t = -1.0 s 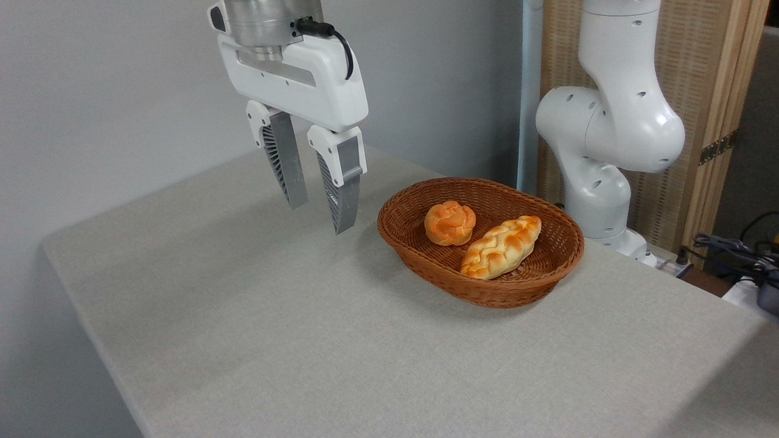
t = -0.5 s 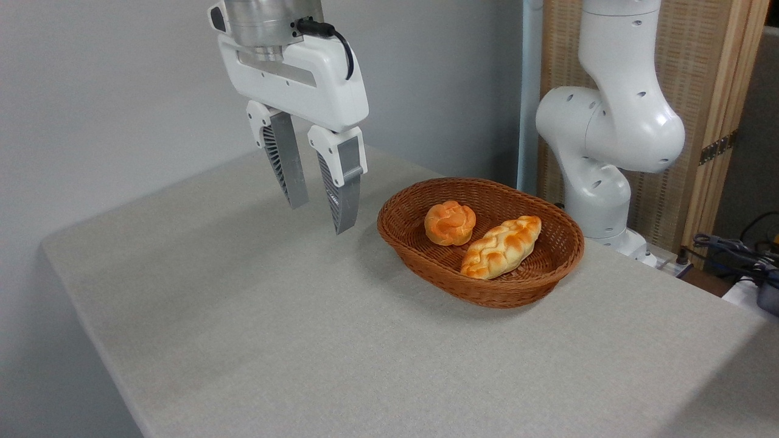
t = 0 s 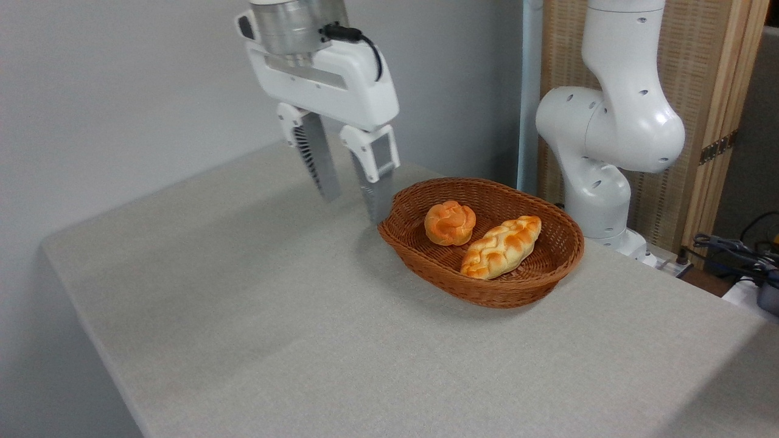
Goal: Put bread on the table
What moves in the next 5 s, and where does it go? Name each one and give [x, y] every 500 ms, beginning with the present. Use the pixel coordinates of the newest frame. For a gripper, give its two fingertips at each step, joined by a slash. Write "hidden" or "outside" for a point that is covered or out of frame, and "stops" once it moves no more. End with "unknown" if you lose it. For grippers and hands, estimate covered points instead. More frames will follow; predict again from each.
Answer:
robot gripper: [332, 198]/[381, 223] [421, 197]/[468, 219] [483, 213]/[528, 237] [494, 223]/[537, 249] [499, 229]/[540, 256] [498, 231]/[539, 259] [498, 233]/[538, 262] [495, 236]/[537, 264] [491, 239]/[536, 266] [491, 242]/[534, 269] [491, 243]/[529, 268]

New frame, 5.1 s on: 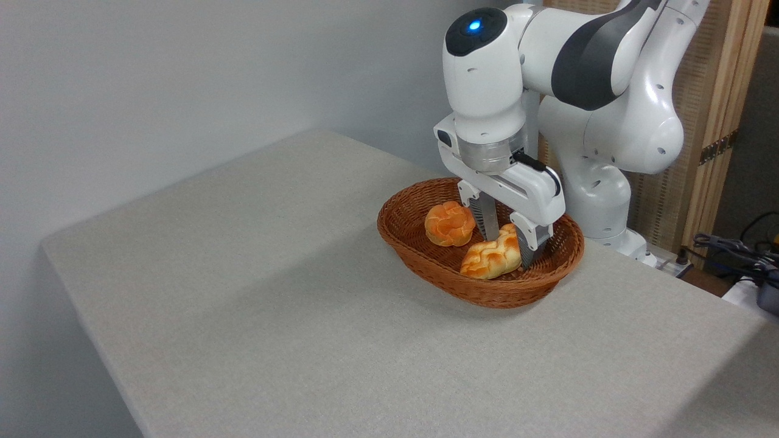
long braided bread: [499, 251] [502, 251] [498, 234] [446, 222] [316, 266] [275, 292] [279, 312] [282, 322] stops
robot gripper: [492, 243]/[528, 268] [501, 243]/[519, 254] [501, 219]/[515, 227] [451, 209]/[463, 215] [323, 257]/[331, 264] [280, 284]/[288, 291] [268, 274]/[286, 296] [265, 251]/[293, 283] [272, 228]/[307, 259] [279, 204]/[320, 235] [284, 209]/[324, 238]

